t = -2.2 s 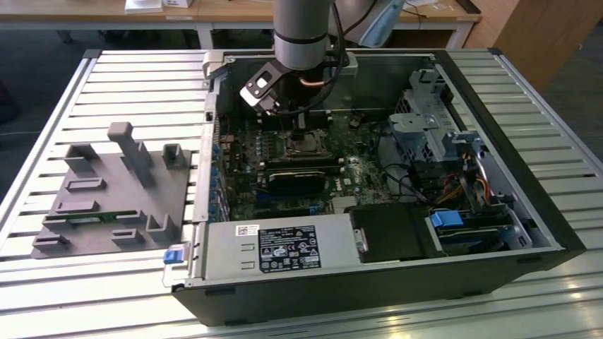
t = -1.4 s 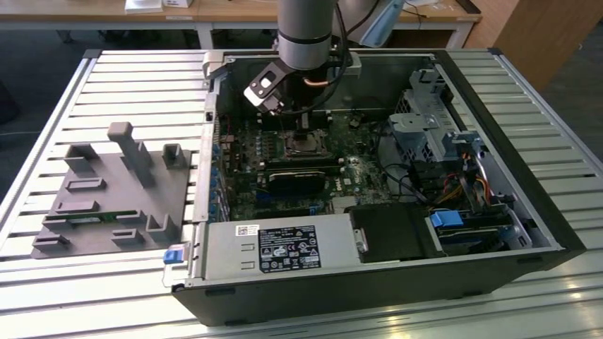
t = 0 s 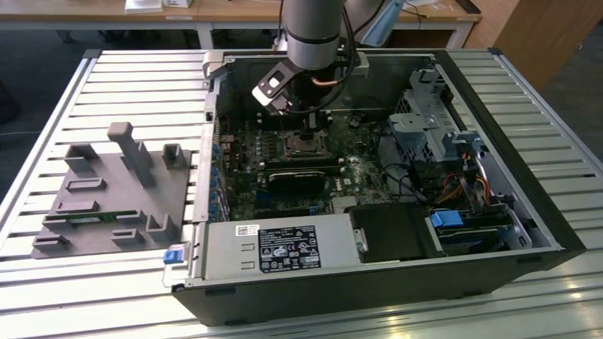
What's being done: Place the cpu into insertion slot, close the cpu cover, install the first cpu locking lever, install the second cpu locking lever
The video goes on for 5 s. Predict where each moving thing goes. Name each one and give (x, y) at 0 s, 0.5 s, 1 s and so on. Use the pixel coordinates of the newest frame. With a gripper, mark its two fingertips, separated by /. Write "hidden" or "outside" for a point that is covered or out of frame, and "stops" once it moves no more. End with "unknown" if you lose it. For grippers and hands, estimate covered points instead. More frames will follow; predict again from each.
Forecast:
gripper: (306, 144)/(306, 144) (306, 144)/(306, 143) (306, 143)/(306, 143) (306, 142)/(306, 142) (306, 141)/(306, 141) (307, 138)/(307, 137) (308, 130)/(308, 130) (309, 122)/(309, 122) stops

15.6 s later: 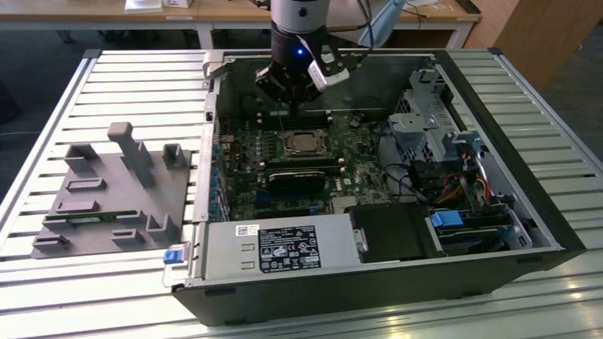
gripper: (292, 123)/(292, 123) (289, 123)/(289, 123) (286, 123)/(285, 123) (281, 123)/(281, 123) (277, 123)/(277, 123) (275, 123)/(274, 123) (272, 122)/(272, 122) (271, 120)/(271, 120) (271, 118)/(271, 118) stops

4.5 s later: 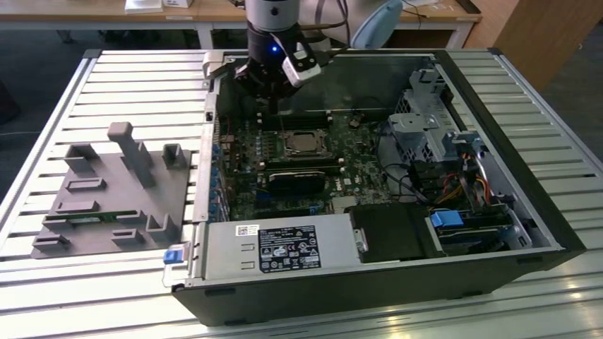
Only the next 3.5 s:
metal cpu locking lever: (282, 124) (283, 123) (283, 123) (284, 123) (286, 123) (289, 123) (292, 123) (294, 123)
gripper: (274, 118)/(274, 118) (276, 118)/(276, 118) (276, 118)/(276, 118) (277, 118)/(277, 118) (278, 118)/(278, 118) (279, 118)/(279, 118) (282, 118)/(281, 118) (286, 118)/(286, 118)

